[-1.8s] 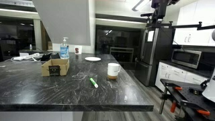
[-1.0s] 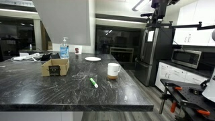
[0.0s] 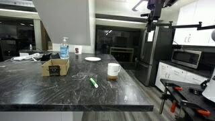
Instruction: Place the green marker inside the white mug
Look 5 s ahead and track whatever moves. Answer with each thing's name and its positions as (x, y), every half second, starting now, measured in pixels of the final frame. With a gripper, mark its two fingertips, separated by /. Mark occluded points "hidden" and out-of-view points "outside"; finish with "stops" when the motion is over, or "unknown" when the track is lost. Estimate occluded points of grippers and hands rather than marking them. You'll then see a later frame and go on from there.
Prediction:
green marker: (94, 83) (94, 83) (94, 83) (94, 83) (94, 83) (94, 83) (93, 83) (92, 83) (92, 80) (93, 76) (103, 69)
gripper: (148, 32)/(153, 30) (131, 37)/(129, 34) (118, 52)/(109, 51) (106, 60)/(95, 60) (105, 71)/(94, 72) (102, 80)/(91, 82) (98, 84)/(89, 85) (95, 85)/(93, 86) (94, 84)/(92, 84) (96, 79)/(94, 79) (108, 69)/(106, 70)

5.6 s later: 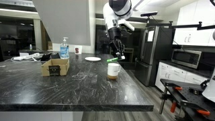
green marker: (116, 59) (126, 54) (131, 52) (132, 53) (132, 56) (129, 57) (127, 56) (125, 56) (124, 57) (124, 59) (121, 60)
gripper: (121, 60)/(120, 60) (132, 54)/(131, 53) (137, 51)/(136, 51) (138, 52)/(137, 51) (138, 55)/(137, 55) (134, 57)/(133, 57) (132, 54)/(131, 54) (129, 55)/(128, 55) (129, 55)/(128, 55) (129, 58)/(128, 58) (125, 59)/(124, 59)

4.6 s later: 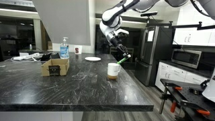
green marker: (124, 59) (120, 60) (118, 61) (118, 61) (117, 64) (114, 70) stops
gripper: (128, 58)/(127, 58) (125, 59)/(124, 59) (122, 59)/(121, 59) (122, 59)/(121, 59) (122, 59)/(121, 59) (123, 58)/(119, 59) (119, 56)/(114, 57) (113, 51)/(108, 52) (118, 52)/(114, 53) (131, 56)/(129, 58) (134, 56)/(133, 59)

